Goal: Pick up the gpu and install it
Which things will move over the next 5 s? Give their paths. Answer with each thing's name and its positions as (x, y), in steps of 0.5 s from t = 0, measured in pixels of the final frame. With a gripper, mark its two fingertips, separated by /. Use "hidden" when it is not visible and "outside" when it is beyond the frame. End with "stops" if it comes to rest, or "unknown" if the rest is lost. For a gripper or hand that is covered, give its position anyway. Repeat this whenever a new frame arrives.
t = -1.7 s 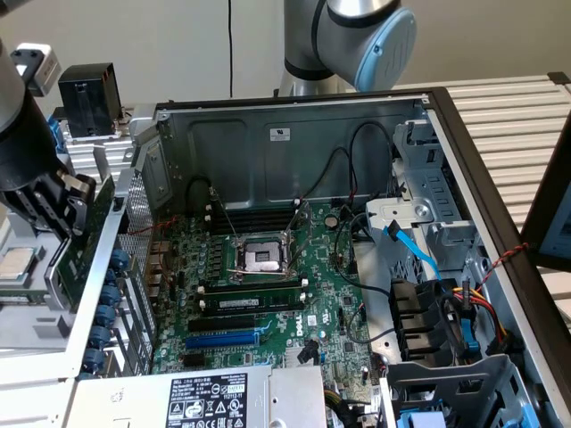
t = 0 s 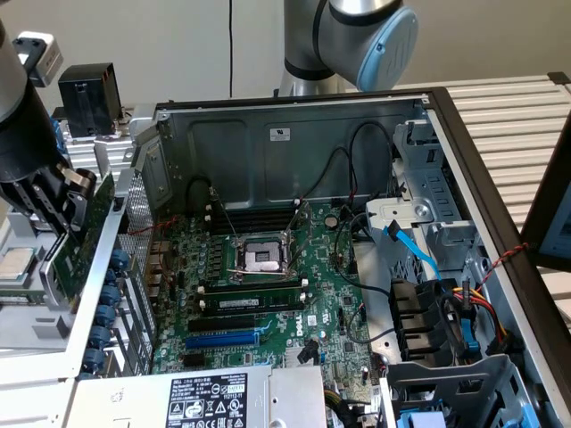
green graphics card with black fan: (81, 239) (80, 240) (79, 241) (75, 229) (70, 217) (64, 205) (58, 190) (57, 173) (61, 153) (64, 133) (71, 112)
black two-finger gripper: (65, 245)/(79, 243) (64, 246)/(79, 244) (63, 247)/(78, 245) (58, 235)/(73, 233) (52, 223)/(68, 221) (46, 210)/(62, 207) (39, 194)/(55, 192) (37, 175)/(54, 173) (39, 154)/(57, 151) (42, 133)/(60, 130) (50, 110)/(69, 107)

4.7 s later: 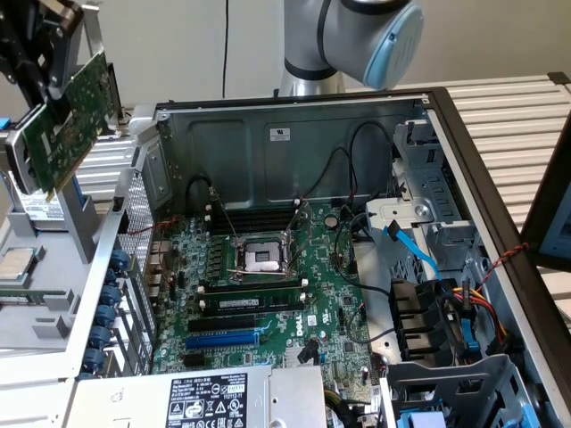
green graphics card with black fan: (65, 125) (76, 104) (87, 88) (99, 79) (113, 73) (128, 68) (143, 67) (159, 65) (179, 63) (200, 62) (220, 60)
black two-finger gripper: (43, 124)/(62, 121) (54, 101)/(73, 98) (67, 83)/(87, 81) (80, 73)/(100, 70) (95, 67)/(115, 64) (111, 63)/(131, 60) (126, 61)/(146, 58) (142, 59)/(162, 57) (163, 58)/(183, 55) (185, 56)/(205, 54) (206, 55)/(226, 53)

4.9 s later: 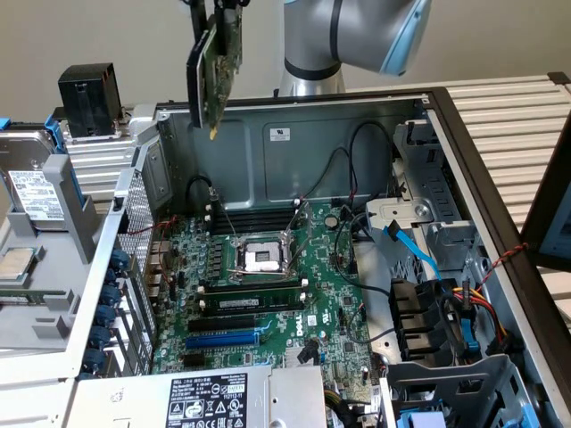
green graphics card with black fan: (216, 61) (236, 59) (253, 58) (258, 58) (259, 58) (259, 58) (258, 58) (255, 59) (252, 60) (249, 61) (246, 62)
black two-finger gripper: (202, 55)/(221, 53) (225, 54)/(244, 52) (244, 52)/(263, 51) (248, 52)/(268, 51) (249, 52)/(269, 51) (249, 52)/(269, 51) (248, 52)/(269, 51) (245, 53)/(266, 51) (243, 54)/(263, 52) (240, 56)/(261, 52) (237, 57)/(258, 52)

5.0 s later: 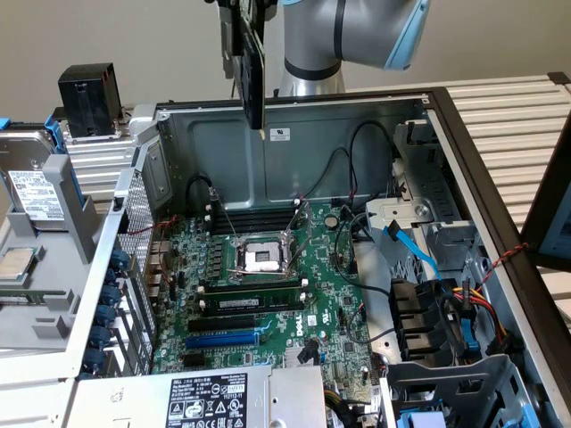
green graphics card with black fan: (246, 62) (242, 64) (239, 66) (236, 67) (232, 69) (229, 71) (225, 73) (223, 76) (220, 80) (217, 83) (215, 86)
black two-finger gripper: (237, 57)/(258, 52) (234, 59)/(254, 53) (231, 61)/(250, 54) (228, 62)/(247, 55) (226, 65)/(244, 56) (224, 67)/(242, 58) (223, 70)/(239, 60) (221, 73)/(236, 63) (220, 76)/(233, 65) (219, 79)/(230, 68) (219, 82)/(229, 70)

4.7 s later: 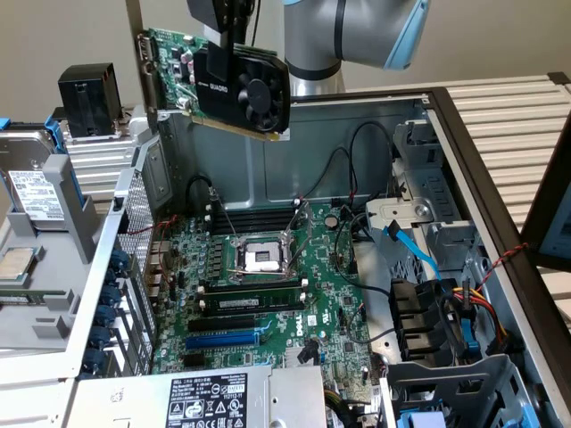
green graphics card with black fan: (216, 84) (215, 87) (214, 90) (213, 94) (212, 95) (212, 98) (212, 105) (213, 116) (214, 127) (214, 137) (213, 148)
black two-finger gripper: (219, 80)/(229, 69) (219, 83)/(228, 71) (220, 85)/(228, 73) (220, 88)/(227, 75) (222, 88)/(227, 76) (224, 91)/(227, 78) (225, 99)/(228, 87) (227, 110)/(229, 97) (227, 120)/(229, 108) (226, 131)/(229, 118) (226, 143)/(228, 130)

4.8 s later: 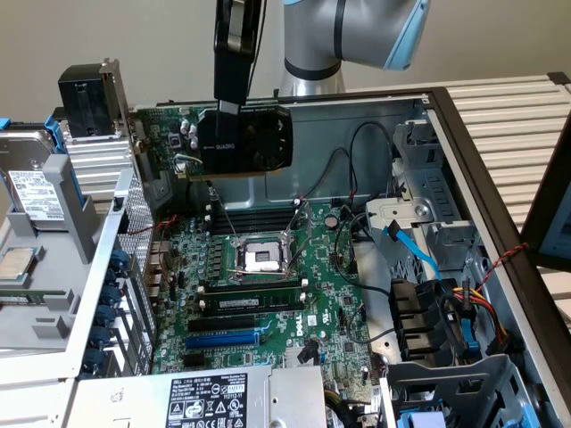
green graphics card with black fan: (213, 143) (213, 155) (214, 167) (214, 179) (214, 192) (214, 195) (214, 202) (211, 212) (207, 223) (208, 238) (209, 248)
black two-finger gripper: (226, 137)/(228, 125) (225, 151)/(228, 139) (225, 165)/(228, 152) (225, 179)/(228, 166) (225, 193)/(227, 180) (225, 196)/(227, 184) (225, 204)/(227, 192) (223, 214)/(225, 201) (219, 226)/(222, 213) (220, 241)/(223, 229) (221, 252)/(224, 239)

